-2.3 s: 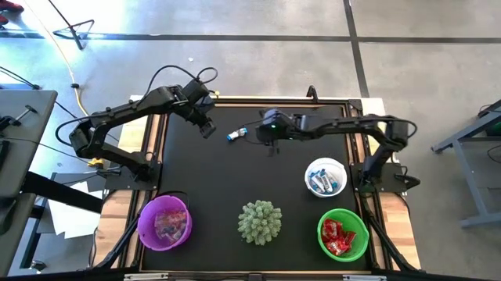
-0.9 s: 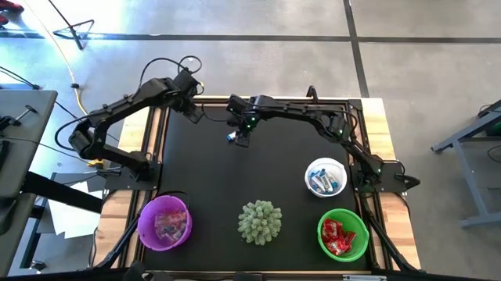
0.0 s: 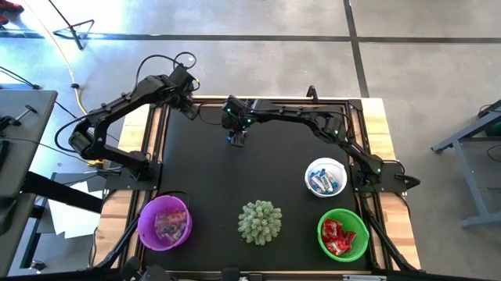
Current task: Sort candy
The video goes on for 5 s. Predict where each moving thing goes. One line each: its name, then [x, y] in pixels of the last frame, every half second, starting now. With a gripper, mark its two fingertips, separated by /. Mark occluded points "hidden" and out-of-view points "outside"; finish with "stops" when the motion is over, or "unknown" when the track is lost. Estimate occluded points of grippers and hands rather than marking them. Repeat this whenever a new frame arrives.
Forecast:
blue and white wrapped candy: [237, 134] [236, 135] [237, 134] [244, 131] [250, 130] [254, 128] [257, 127] [262, 123] [270, 132] [278, 138] [312, 155]
robot's right gripper: [228, 136]/[228, 129] [233, 138]/[232, 131] [236, 133]/[235, 126] [248, 130]/[247, 124] [254, 130]/[253, 125] [257, 125]/[257, 125] [261, 126]/[261, 126] [269, 122]/[269, 122] [278, 132]/[278, 132] [286, 132]/[286, 132] [321, 155]/[321, 155]

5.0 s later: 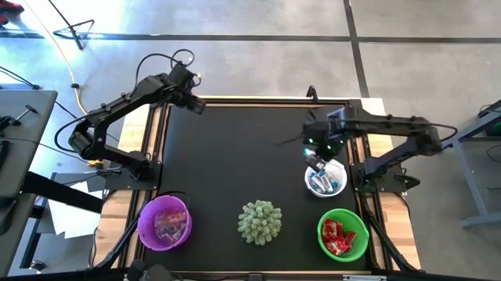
blue and white wrapped candy: [312, 155] [316, 163] [319, 172] [322, 179] stops
robot's left gripper: [190, 102]/[196, 104] [195, 101]/[201, 103] [201, 105]/[206, 106] [221, 107]/[226, 108] [235, 120]/[238, 123] [234, 124]/[236, 129] [213, 138]/[214, 144] [207, 142]/[209, 148] [206, 136]/[209, 142] stops
robot's right gripper: [321, 155]/[321, 155] [335, 173]/[335, 173] [331, 174]/[335, 170] [330, 166]/[334, 161] [330, 157]/[333, 151] [306, 154]/[309, 149] [299, 158]/[300, 154] [302, 157]/[302, 153] [301, 162]/[301, 157] [301, 156]/[302, 152] [302, 156]/[303, 152]

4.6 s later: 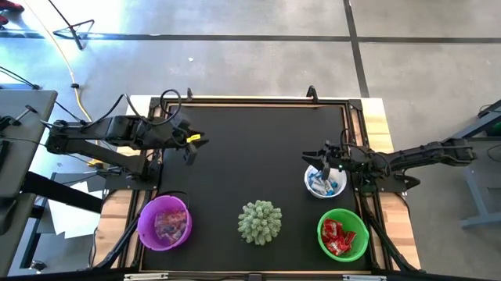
robot's left gripper: [205, 135]/[209, 140] [205, 133]/[208, 138] [205, 133]/[208, 138] [205, 133]/[208, 138] [205, 133]/[208, 138] [205, 133]/[208, 138] [207, 132]/[210, 138] [222, 138]/[224, 146] [212, 144]/[214, 150] [196, 141]/[199, 146] [195, 143]/[197, 149]
robot's right gripper: [301, 156]/[302, 153] [303, 156]/[304, 152] [310, 153]/[310, 149] [320, 148]/[319, 144] stops

